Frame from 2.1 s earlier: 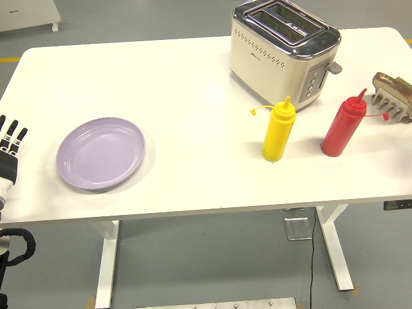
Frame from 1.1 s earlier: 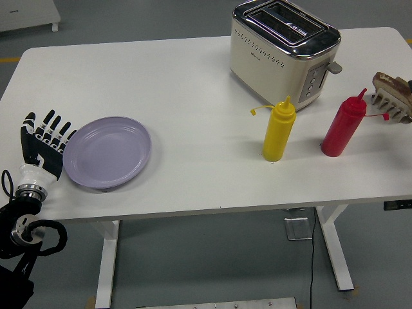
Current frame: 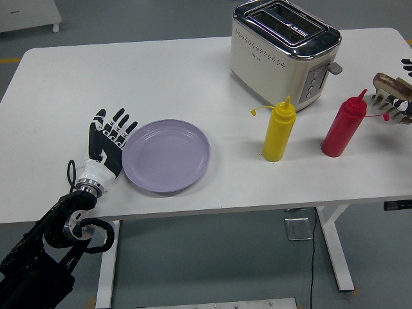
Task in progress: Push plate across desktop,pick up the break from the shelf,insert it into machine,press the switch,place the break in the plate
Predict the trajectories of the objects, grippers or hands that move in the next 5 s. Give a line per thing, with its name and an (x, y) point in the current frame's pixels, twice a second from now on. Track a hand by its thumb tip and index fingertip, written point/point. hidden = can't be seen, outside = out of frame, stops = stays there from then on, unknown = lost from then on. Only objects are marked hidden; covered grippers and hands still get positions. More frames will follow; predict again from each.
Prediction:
purple plate: (166, 156) (184, 158) (190, 159) (197, 160) stops
slice of bread: (394, 94) (394, 94) (394, 94) (395, 89) (392, 64) hidden hidden hidden (295, 2) (288, 8) (286, 19)
left hand: (103, 111)/(123, 110) (123, 110)/(142, 110) (129, 108)/(149, 108) (121, 94)/(143, 94) (66, 71)/(92, 66) (21, 90)/(38, 84) (0, 114)/(0, 108) (0, 114)/(2, 108) (0, 115)/(4, 109) (0, 115)/(6, 109) (0, 115)/(8, 110)
right hand: (389, 98)/(402, 62) (387, 92)/(392, 66) (390, 90)/(392, 69) (395, 83)/(397, 68) (401, 63)/(403, 49) outside outside outside outside (299, 0)/(301, 0) (289, 2)/(290, 0)

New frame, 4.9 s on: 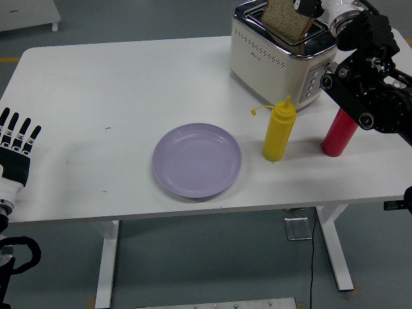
slice of bread: (287, 17) (281, 26) stops
left hand: (0, 115)/(8, 109) (0, 115)/(9, 111) (0, 115)/(8, 111) (0, 112)/(2, 107) (0, 107)/(0, 100) (0, 106)/(0, 100) (0, 106)/(0, 99) (0, 107)/(0, 100) (0, 108)/(0, 101) (0, 108)/(3, 102) (0, 106)/(13, 101)
right hand: (294, 2)/(293, 0) (269, 3)/(280, 0) outside outside outside outside outside outside outside outside outside

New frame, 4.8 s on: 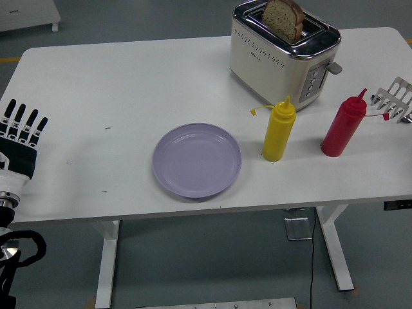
slice of bread: (283, 24) (283, 24) (283, 24) (283, 24) (283, 24) (283, 24) (283, 24) (282, 25) (282, 32) (281, 35) (282, 27)
gray toaster lever: (334, 68) (334, 68) (334, 68) (334, 68) (334, 68) (334, 68) (334, 68) (334, 69) (332, 76) (330, 80) (333, 72)
right hand: outside outside outside (389, 34)/(380, 23) (368, 50)/(355, 46) (355, 57)/(343, 54) (347, 62)/(336, 60) (343, 69)/(332, 66) (342, 76)/(330, 73) (341, 80)/(330, 77) (349, 62)/(339, 60)

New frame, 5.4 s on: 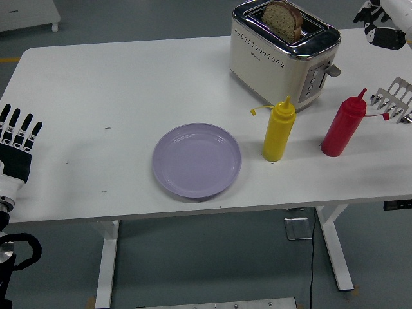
slice of bread: (282, 26) (282, 26) (282, 26) (282, 26) (282, 26) (282, 26) (282, 25) (279, 19) (285, 3) hidden (206, 12)
left hand: (0, 110)/(8, 106) (0, 109)/(9, 105) (0, 109)/(8, 105) (0, 109)/(6, 104) (0, 107)/(3, 101) (0, 104)/(0, 97) (0, 103)/(0, 97) (0, 103)/(1, 97) (0, 104)/(3, 98) (0, 108)/(1, 102) (0, 109)/(0, 104)
right hand: (366, 24)/(355, 21) (327, 6)/(328, 0) (296, 12)/(299, 0) (278, 18)/(282, 0) (274, 20)/(281, 2) (273, 23)/(280, 7) (274, 22)/(280, 8) (274, 11)/(279, 0) (282, 0)/(286, 0) outside outside

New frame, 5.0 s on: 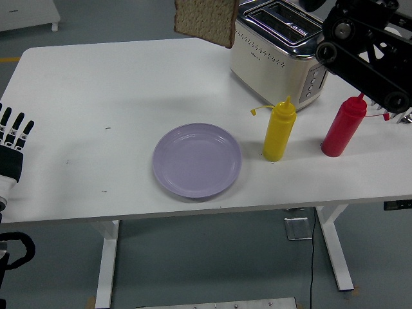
slice of bread: (206, 12) (174, 125) (190, 153) (192, 150) (188, 143) (190, 139) stops
right hand: outside (164, 107)/(158, 88) (179, 136)/(173, 120) (183, 135)/(179, 118) (182, 131)/(180, 113) (179, 111)/(177, 97) (168, 81)/(167, 65) (160, 61)/(158, 42) outside outside outside

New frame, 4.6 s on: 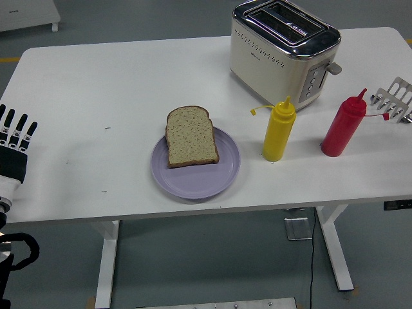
left hand: (0, 111)/(3, 106) (0, 112)/(7, 107) (0, 110)/(7, 105) (0, 109)/(6, 104) (0, 109)/(6, 104) (0, 111)/(8, 105) (0, 111)/(10, 106) (0, 110)/(11, 105) (0, 109)/(11, 104) (0, 108)/(9, 103) (0, 108)/(7, 102)

